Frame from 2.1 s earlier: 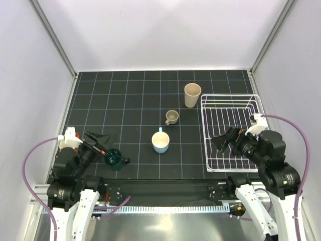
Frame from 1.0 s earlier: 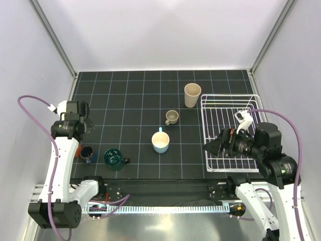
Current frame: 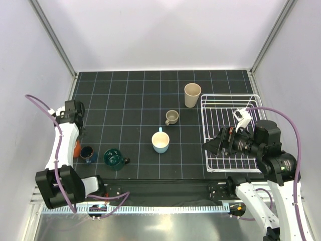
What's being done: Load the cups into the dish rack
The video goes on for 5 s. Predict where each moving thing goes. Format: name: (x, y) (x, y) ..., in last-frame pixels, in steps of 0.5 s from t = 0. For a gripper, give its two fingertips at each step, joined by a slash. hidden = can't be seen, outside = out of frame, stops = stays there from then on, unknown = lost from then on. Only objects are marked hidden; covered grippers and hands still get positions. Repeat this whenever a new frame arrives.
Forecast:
orange mug: (74, 148) (74, 148) (74, 149) (90, 138) (119, 112) (157, 123) (168, 133) (173, 141) (180, 144) stops
robot's left gripper: (71, 144)/(78, 138) (74, 145)/(79, 141) (75, 145)/(79, 142) (81, 138)/(81, 138) (114, 107)/(114, 107) (156, 121)/(156, 121) (162, 132)/(162, 132) (166, 141)/(166, 141) (174, 144)/(174, 144) stops
robot's right gripper: (203, 145)/(215, 142) (203, 145)/(215, 142) (203, 145)/(215, 142) (203, 145)/(215, 143) (200, 143)/(212, 141) (183, 145)/(191, 139) (183, 144)/(188, 134) (181, 136)/(185, 125) (176, 135)/(178, 128) (174, 134)/(176, 130) (174, 131)/(174, 131)

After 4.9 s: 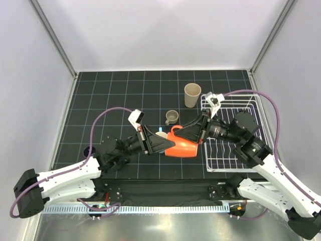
orange mug: (182, 144) (181, 144) (189, 135) (216, 117) (217, 116) (214, 118) (215, 122) (216, 126) stops
robot's left gripper: (175, 142)/(175, 142) (175, 140)/(173, 140) (153, 138)/(153, 134) (134, 138)/(139, 133) (145, 140)/(155, 138) (149, 142)/(160, 139) (152, 143)/(164, 142) (154, 143)/(165, 140) (152, 143)/(163, 140) (145, 142)/(157, 138) (142, 140)/(156, 137)
robot's right gripper: (174, 131)/(175, 131) (176, 130)/(177, 129) (185, 121)/(187, 121) (220, 103)/(222, 103) (219, 107)/(220, 108) (215, 109)/(216, 110) (216, 113)/(217, 114) (217, 119)/(218, 119) (215, 120)/(218, 121) (213, 118)/(222, 120) (196, 110)/(207, 109)

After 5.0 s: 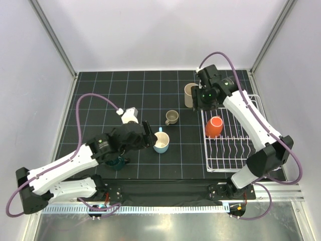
light blue mug: (160, 142) (160, 142) (161, 142) (162, 144) (162, 146) (165, 147) (167, 152) (171, 152) (170, 148) (169, 146) (168, 146)
robot's left gripper: (142, 140)/(156, 137) (147, 141)/(159, 139) (149, 146)/(158, 144) (154, 145)/(156, 145) (153, 146)/(153, 146) (159, 145)/(160, 145) (162, 151)/(162, 151) (168, 152)/(168, 152) (168, 147)/(168, 147) stops
robot's right gripper: (195, 111)/(205, 110) (192, 122)/(203, 120) (192, 133)/(201, 131) (194, 134)/(203, 131) (192, 134)/(201, 132) (190, 132)/(199, 129) (179, 128)/(187, 122) (173, 134)/(175, 126) (167, 136)/(167, 127) (158, 136)/(159, 133) (157, 133)/(157, 132)

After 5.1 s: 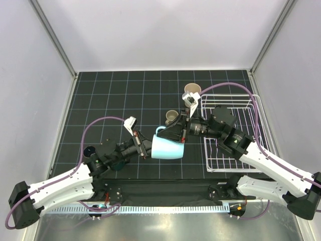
light blue mug: (168, 146) (182, 134) (215, 117) (233, 115) (234, 119) (231, 127) stops
robot's left gripper: (166, 147)/(166, 146) (148, 145)/(151, 142) (137, 145)/(145, 143) (133, 147)/(141, 146) (131, 143)/(142, 143) (130, 142)/(143, 143) (130, 142)/(143, 143) (126, 146)/(141, 145) (119, 153)/(134, 148) (113, 156)/(127, 148) (108, 161)/(117, 151)
robot's right gripper: (158, 132)/(158, 131) (170, 124)/(172, 123) (223, 96)/(225, 96) (239, 105)/(240, 106) (237, 112)/(238, 113) (231, 123)/(232, 123) (227, 121)/(235, 123) (226, 113)/(242, 117) (185, 124)/(201, 119) (179, 141)/(194, 130) (182, 156)/(194, 143)

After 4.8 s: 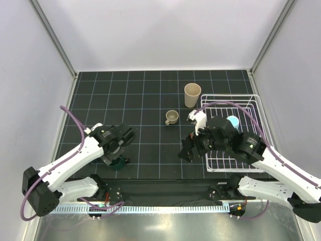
dark green mug: (115, 159) (115, 159) (115, 159) (115, 159) (114, 160) (118, 149) (143, 126) (145, 124) (147, 124) (145, 124) (156, 122)
robot's left gripper: (110, 159)/(121, 149) (111, 160)/(116, 153) (111, 158)/(116, 151) (111, 155)/(120, 143) (113, 157)/(116, 151) (121, 142)/(121, 142) (142, 122)/(142, 122) (142, 121)/(142, 121) (142, 123)/(142, 123) (140, 124)/(140, 124) (140, 127)/(138, 127)
robot's right gripper: (179, 154)/(192, 143) (186, 158)/(197, 145) (184, 158)/(196, 146) (183, 158)/(195, 146) (182, 157)/(195, 145) (178, 155)/(191, 145) (166, 152)/(175, 144) (153, 141)/(161, 139) (146, 138)/(149, 138) (145, 136)/(146, 136) (149, 136)/(149, 137)

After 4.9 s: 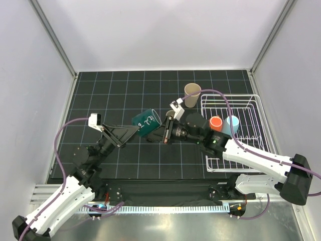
dark green mug: (147, 124) (197, 114) (243, 106) (249, 108) (247, 111) stops
robot's left gripper: (141, 126)/(138, 126) (136, 135)/(140, 132) (138, 146)/(145, 144) (136, 148)/(143, 147) (136, 148)/(144, 146) (136, 148)/(145, 146) (134, 150)/(142, 148) (130, 151)/(140, 146) (109, 142)/(124, 134) (87, 153)/(97, 142) (92, 155)/(99, 146)
robot's right gripper: (147, 136)/(148, 136) (195, 121)/(196, 121) (238, 117)/(240, 117) (245, 118)/(246, 119) (243, 121)/(244, 121) (242, 122)/(244, 123) (238, 119)/(247, 124) (237, 113)/(247, 118) (187, 126)/(198, 124) (179, 141)/(190, 137) (187, 140)/(197, 135)

